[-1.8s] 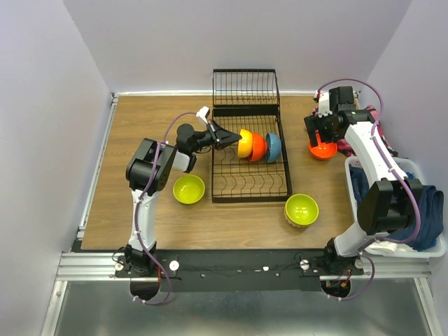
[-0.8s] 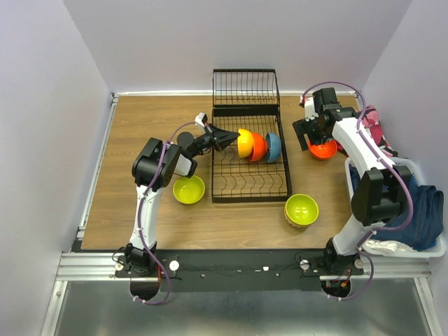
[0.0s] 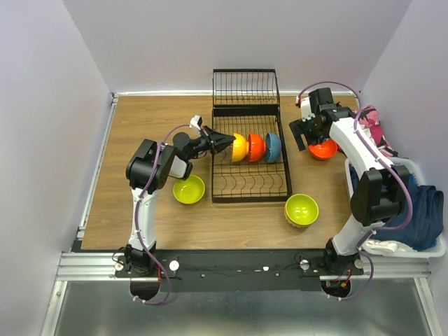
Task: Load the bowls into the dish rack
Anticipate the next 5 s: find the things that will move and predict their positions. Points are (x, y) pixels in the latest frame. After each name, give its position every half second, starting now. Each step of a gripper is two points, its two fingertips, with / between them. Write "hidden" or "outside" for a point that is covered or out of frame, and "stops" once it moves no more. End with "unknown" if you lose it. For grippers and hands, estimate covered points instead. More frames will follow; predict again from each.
lime green bowl: (189, 190) (189, 190) (189, 190) (189, 190) (189, 190) (187, 188) (196, 167) (216, 144) (221, 144) (219, 148) (219, 150)
robot's left gripper: (234, 137)/(234, 136) (232, 141)/(234, 136) (207, 146)/(214, 143) (188, 177)/(192, 186) (188, 203)/(187, 214) (189, 204)/(189, 204) (196, 175)/(196, 175) (218, 143)/(218, 143) (217, 136)/(217, 136) (215, 142)/(215, 142) (214, 142)/(215, 140)
robot's right gripper: (301, 149)/(320, 141) (299, 149)/(319, 141) (299, 146)/(319, 138) (302, 143)/(324, 135) (304, 145)/(326, 136) (304, 145)/(326, 136) (304, 144)/(326, 135) (303, 144)/(324, 136) (303, 142)/(325, 133) stops

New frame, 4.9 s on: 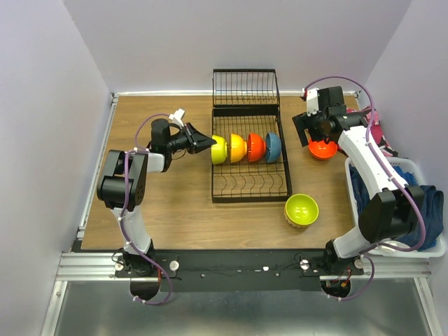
orange bowl: (323, 146) (323, 146) (323, 146) (323, 146) (323, 146) (323, 146) (323, 146) (322, 146) (319, 146) (317, 141) (305, 136)
robot's left gripper: (214, 142)/(215, 141) (211, 143)/(214, 139) (195, 142)/(201, 141) (220, 144)/(225, 152) (251, 172)/(252, 183) (250, 161)/(252, 173) (229, 156)/(233, 168) (227, 153)/(232, 164) (226, 155)/(230, 165) (217, 154)/(223, 164) (198, 148)/(206, 159)
robot's right gripper: (303, 140)/(324, 131) (303, 140)/(324, 131) (303, 144)/(324, 135) (314, 150)/(333, 143) (321, 155)/(339, 152) (327, 142)/(343, 143) (326, 142)/(339, 143) (329, 144)/(336, 145) (330, 146)/(333, 146) (330, 148)/(330, 148) (312, 129)/(312, 129)

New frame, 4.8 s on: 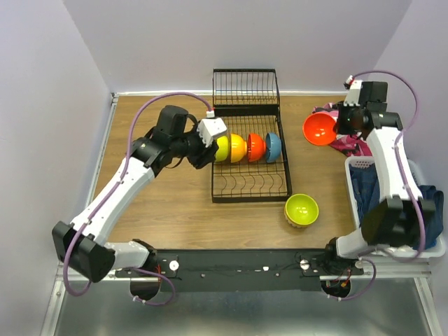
orange bowl: (320, 129) (272, 153) (212, 194) (197, 203) (190, 200) (190, 200) (190, 200) (190, 200) (189, 199) (183, 190) (226, 167)
robot's left gripper: (209, 147)/(215, 159) (160, 153)/(175, 161) (116, 161)/(141, 166) (94, 159)/(124, 160) (116, 164)/(143, 172) (153, 179)/(166, 195) (187, 183)/(195, 197) (187, 203)/(193, 215) (187, 208)/(190, 217) (183, 213)/(183, 213) (229, 182)/(229, 182)
robot's right gripper: (334, 129)/(334, 129) (282, 145)/(282, 145) (209, 176)/(209, 176) (199, 189)/(199, 189) (190, 193)/(193, 183) (231, 160)/(240, 147) (308, 140)/(323, 138) (321, 144)/(337, 143) (323, 144)/(338, 144) stops

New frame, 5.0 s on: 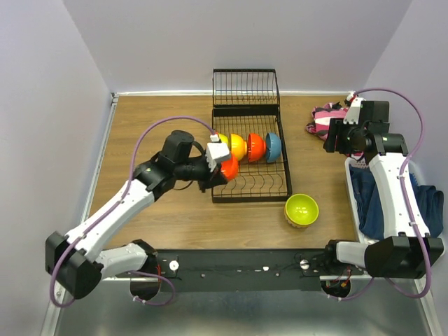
orange bowl: (225, 167) (270, 160) (280, 175) (282, 176) (279, 176) (274, 176) stops
robot's left gripper: (229, 182)/(229, 182) (271, 166)/(271, 166) (282, 174)/(282, 174) (284, 173)/(284, 173) (280, 172)/(280, 172) (275, 174)/(275, 173) (266, 170)/(270, 170) (236, 174)/(243, 174) (226, 166)/(234, 170) (274, 193)/(269, 207) (285, 221)/(277, 230)
robot's right gripper: (325, 146)/(340, 146) (325, 150)/(340, 150) (324, 152)/(339, 153) (324, 154)/(339, 154) (323, 155)/(338, 155) (322, 155)/(337, 156) (323, 154)/(338, 154) (329, 157)/(344, 158) (337, 160)/(353, 162) (348, 141)/(366, 143) (346, 143)/(363, 146)

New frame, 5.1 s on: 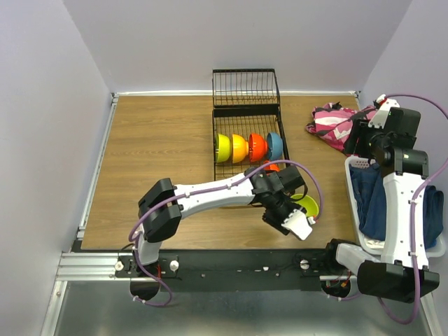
lime green bowl: (302, 209) (302, 209) (303, 209) (307, 205) (286, 180) (260, 154) (244, 153) (247, 165) (253, 168) (256, 171) (259, 175)
robot's left gripper: (289, 221)/(281, 230) (296, 221)/(291, 228) (295, 224)/(294, 224) (300, 221)/(300, 221) (286, 193)/(286, 193) (261, 149)/(261, 149) (244, 144)/(244, 144) (244, 155)/(244, 155) (252, 162)/(252, 162) (257, 165)/(257, 165) (257, 166)/(257, 166)
robot's right gripper: (345, 144)/(363, 146) (344, 145)/(362, 148) (342, 150)/(359, 152) (345, 144)/(363, 147) (349, 136)/(367, 139) (350, 138)/(369, 140) (345, 144)/(362, 146) (345, 146)/(362, 147) (344, 149)/(361, 151) (343, 154)/(359, 156) (342, 154)/(359, 156)

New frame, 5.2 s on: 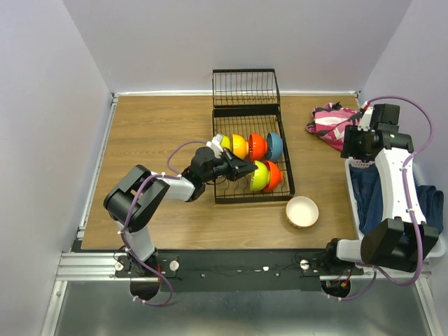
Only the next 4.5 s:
white striped bowl: (302, 212) (302, 212) (302, 212) (302, 212) (302, 212) (302, 212) (302, 212) (294, 216) (263, 184) (233, 163)
robot's left gripper: (257, 166)/(257, 166) (250, 173)/(253, 166) (236, 174)/(244, 167) (256, 171)/(261, 182) (286, 211)/(279, 223) (293, 222)/(287, 230) (294, 222)/(292, 225) (286, 232)/(286, 232) (280, 213)/(280, 213) (233, 166)/(233, 166)
robot's right gripper: (342, 155)/(359, 157) (342, 156)/(358, 158) (343, 154)/(360, 156) (347, 149)/(364, 152) (356, 147)/(375, 150) (356, 146)/(374, 150) (355, 147)/(373, 150) stops

